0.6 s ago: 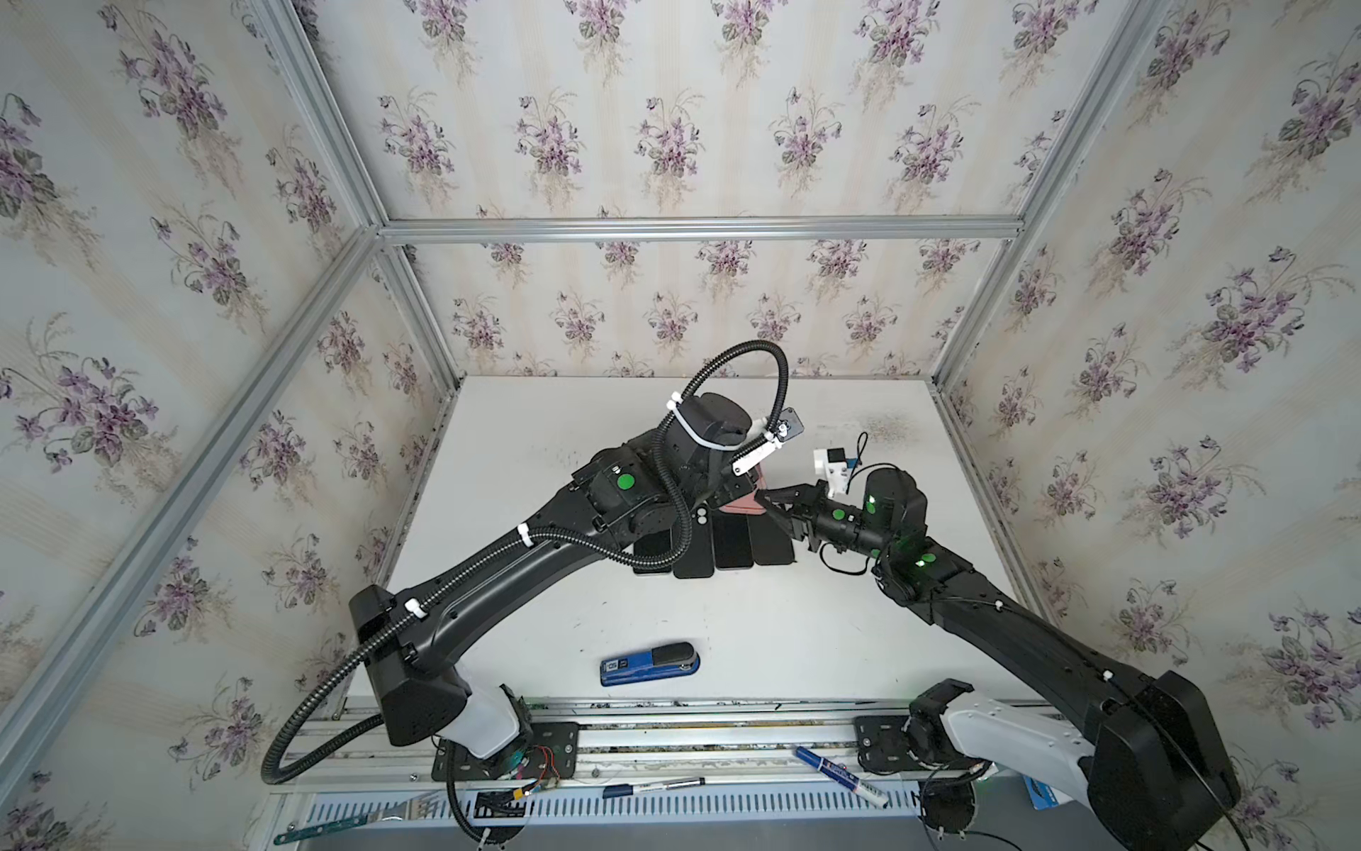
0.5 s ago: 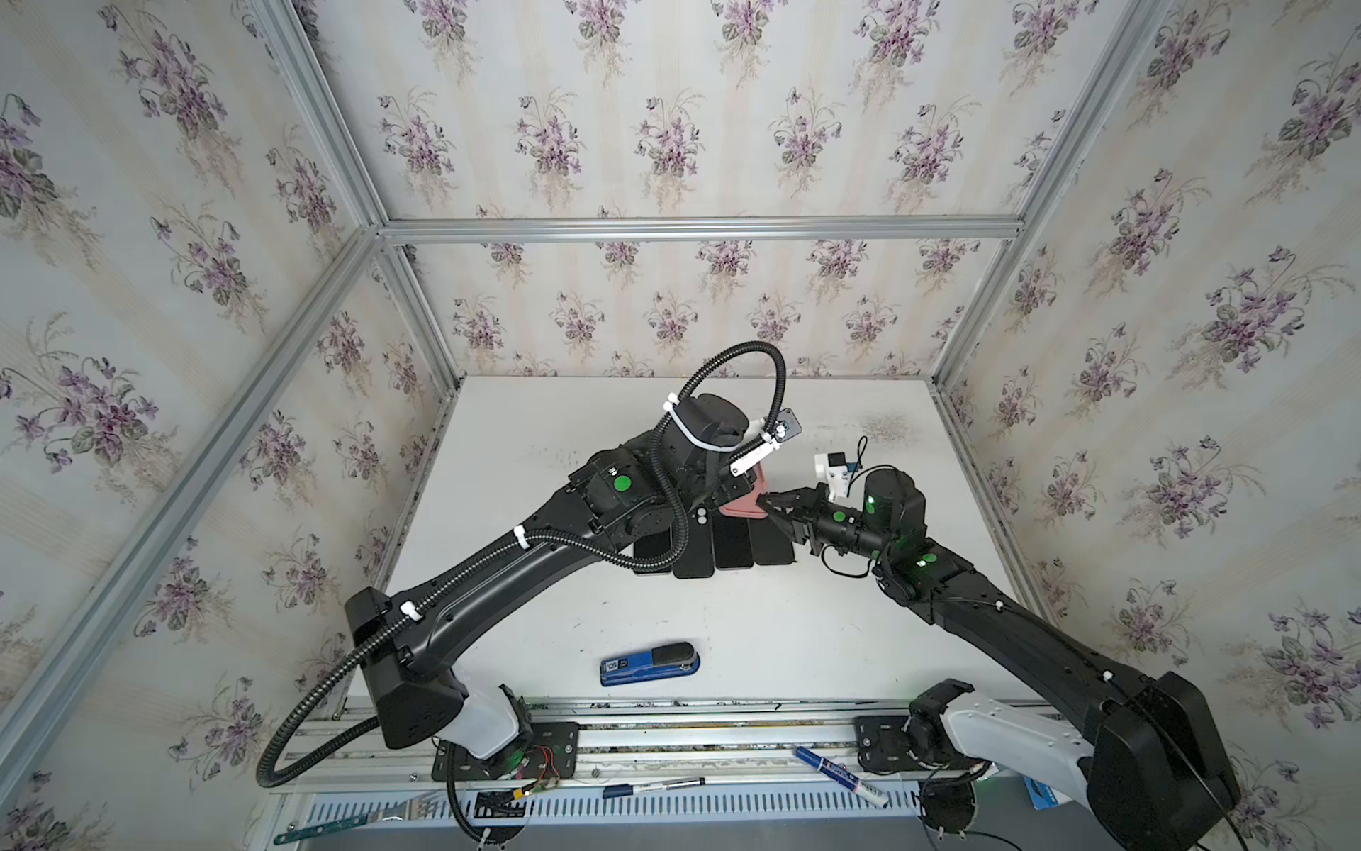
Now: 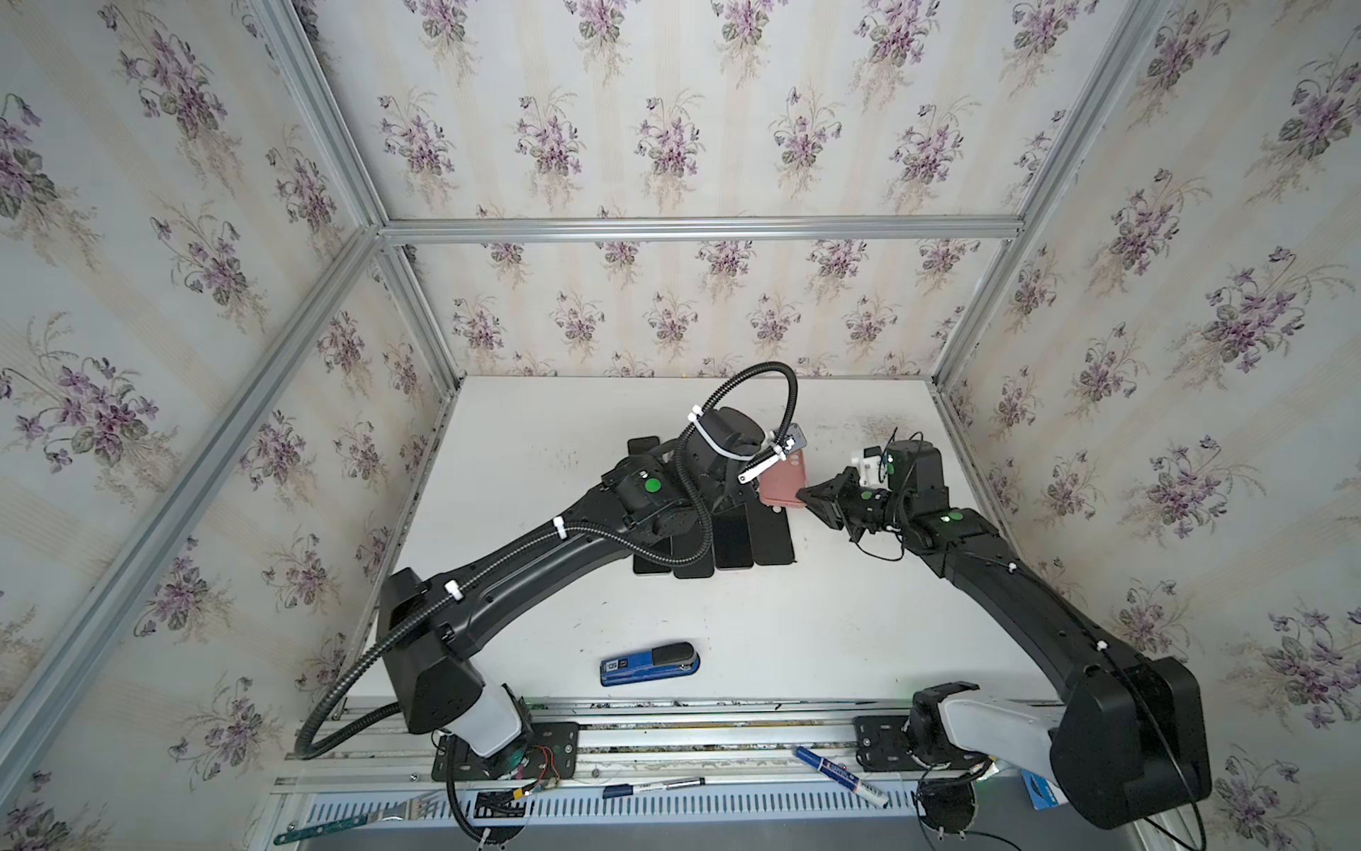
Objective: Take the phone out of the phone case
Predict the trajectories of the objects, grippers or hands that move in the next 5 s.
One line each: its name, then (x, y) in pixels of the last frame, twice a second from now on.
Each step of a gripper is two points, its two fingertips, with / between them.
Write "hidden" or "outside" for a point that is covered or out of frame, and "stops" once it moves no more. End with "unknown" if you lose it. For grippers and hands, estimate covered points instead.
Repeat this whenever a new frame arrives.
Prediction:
pink phone case: (780, 479) (787, 481) (793, 483) (793, 488) (791, 487) (785, 467) (767, 453) (755, 454) stops
robot's left gripper: (737, 449)/(739, 454) (752, 461)/(753, 466) (757, 466)/(758, 470) (752, 469)/(754, 475) (740, 467)/(745, 486) (732, 432)/(749, 466) (667, 414)/(719, 442) (633, 428)/(691, 452) (624, 424)/(682, 446) (561, 434)/(623, 441) (463, 508)/(519, 490)
robot's right gripper: (798, 494)/(799, 497) (802, 482)/(804, 485) (802, 481)/(804, 483) (811, 483)/(814, 486) (808, 486)/(810, 489) (805, 472)/(807, 474) (778, 463)/(780, 465) (774, 473)/(776, 475) (766, 465)/(783, 477) (793, 459)/(819, 467) (847, 475)/(900, 475)

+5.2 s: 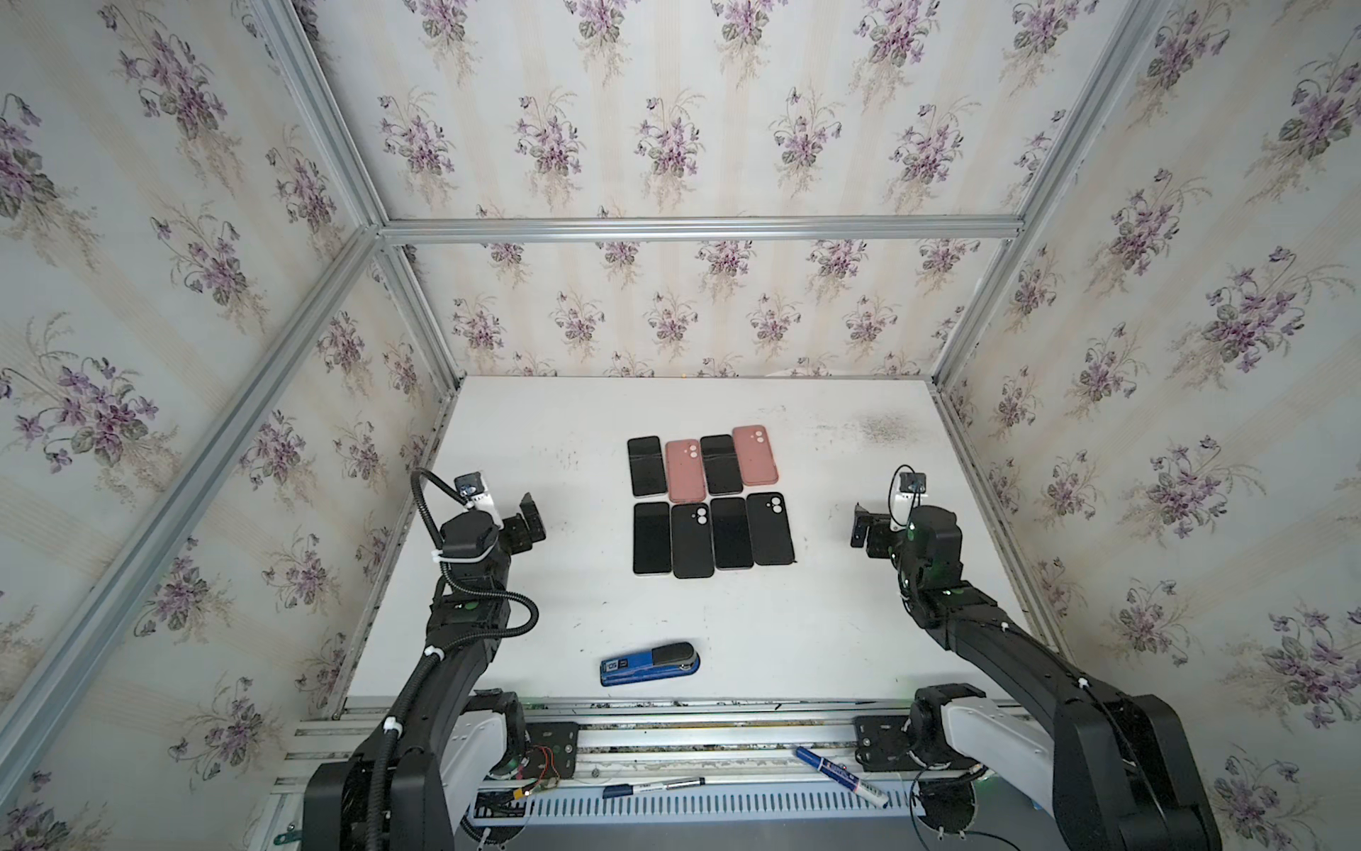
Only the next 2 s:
robot's left gripper: (474, 512)/(529, 498) (512, 502)/(564, 500) (517, 486)/(569, 488) stops
robot's right gripper: (856, 508)/(910, 511) (852, 509)/(904, 508) (849, 486)/(900, 486) (854, 488)/(905, 490) (843, 487)/(892, 485)

